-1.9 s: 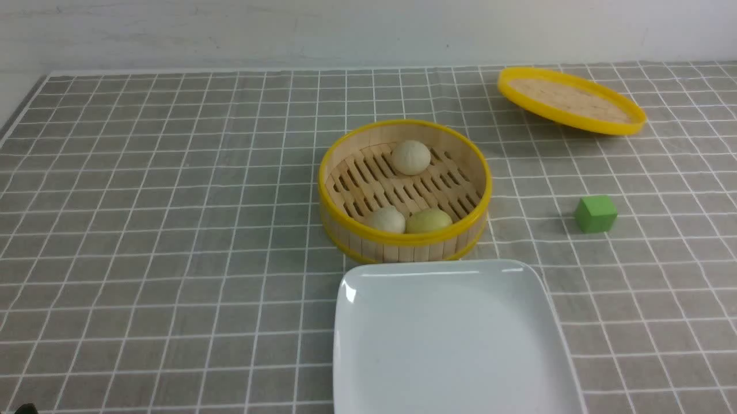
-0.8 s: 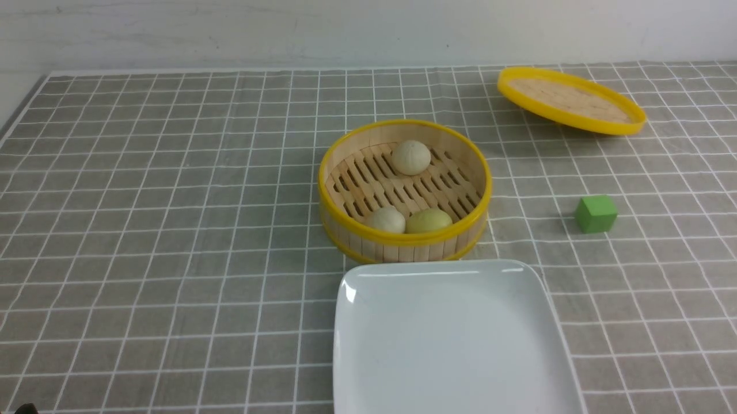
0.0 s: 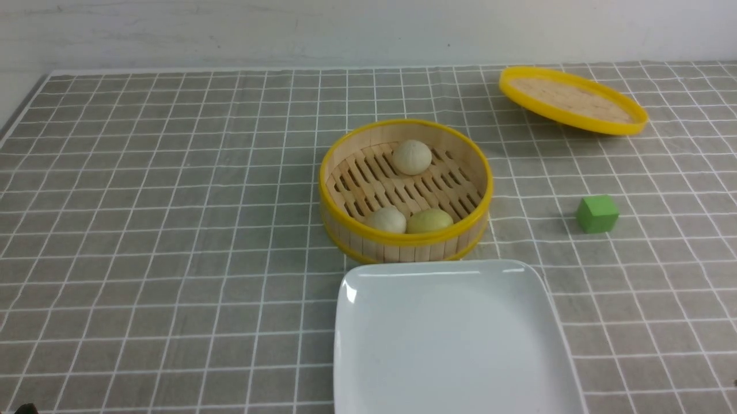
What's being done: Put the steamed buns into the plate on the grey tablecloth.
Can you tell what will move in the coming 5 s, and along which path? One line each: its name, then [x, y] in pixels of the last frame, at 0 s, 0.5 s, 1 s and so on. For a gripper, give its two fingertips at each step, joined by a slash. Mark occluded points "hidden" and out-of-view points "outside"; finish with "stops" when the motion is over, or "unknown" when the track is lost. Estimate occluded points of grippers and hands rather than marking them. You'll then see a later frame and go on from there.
white steamed bun: [411, 158] [411, 158] [411, 158] [411, 158] [411, 158] [409, 159] [448, 76] [500, 259] [514, 342] [515, 350] [515, 350]
robot's left gripper: outside outside outside outside [58, 329]/[58, 328] [139, 308]/[141, 307] [133, 311]/[140, 309] [127, 312]/[135, 309] [119, 313]/[132, 309] [116, 311]/[131, 306] [115, 300]/[131, 295]
robot's right gripper: outside outside [622, 245]/[631, 244] [477, 186]/[498, 179] [432, 153]/[451, 146] [408, 157]/[424, 151] [442, 90]/[444, 89] [524, 253]/[526, 252] [485, 318]/[518, 312] [417, 182]/[454, 170] [422, 224]/[433, 220]

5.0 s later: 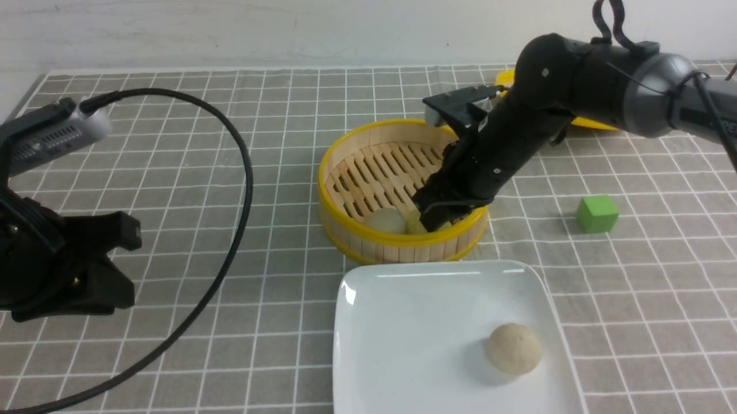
yellow steamed bun: [428, 225] [488, 170] [493, 343] [496, 412] stops
white steamed bun: [386, 224] [393, 228] [393, 228] [393, 228] [393, 228] [393, 228] [396, 147] [384, 303] [405, 369] [411, 377] [411, 377]
robot's left gripper: [115, 300]/[131, 295] [114, 302]/[132, 297] [111, 313]/[133, 307] [171, 246]/[215, 229] [337, 207]/[378, 207] [386, 211]/[416, 218] [398, 146]/[400, 147] [365, 292]/[369, 293] [399, 344]/[435, 355] [392, 241]/[433, 256] [400, 233]/[400, 233]
robot's right gripper: [422, 224]/[433, 220] [486, 162]/[488, 161] [480, 403]/[497, 390] [568, 369]/[584, 351] outside outside outside outside outside outside outside

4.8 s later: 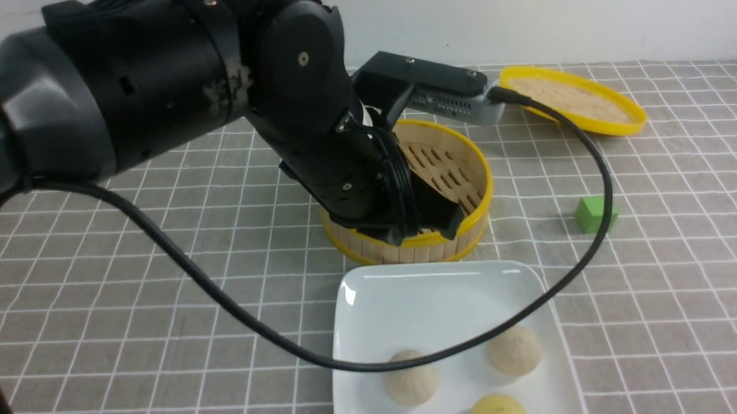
robot's left gripper: [400, 234]/[402, 235] [399, 231]/[399, 232] [398, 231]/[399, 232] [397, 231]/[399, 232] [363, 182]/[365, 183] [135, 210]/[137, 211] [198, 275]/[201, 275] [182, 297]/[185, 297] [42, 393]/[48, 393] outside outside

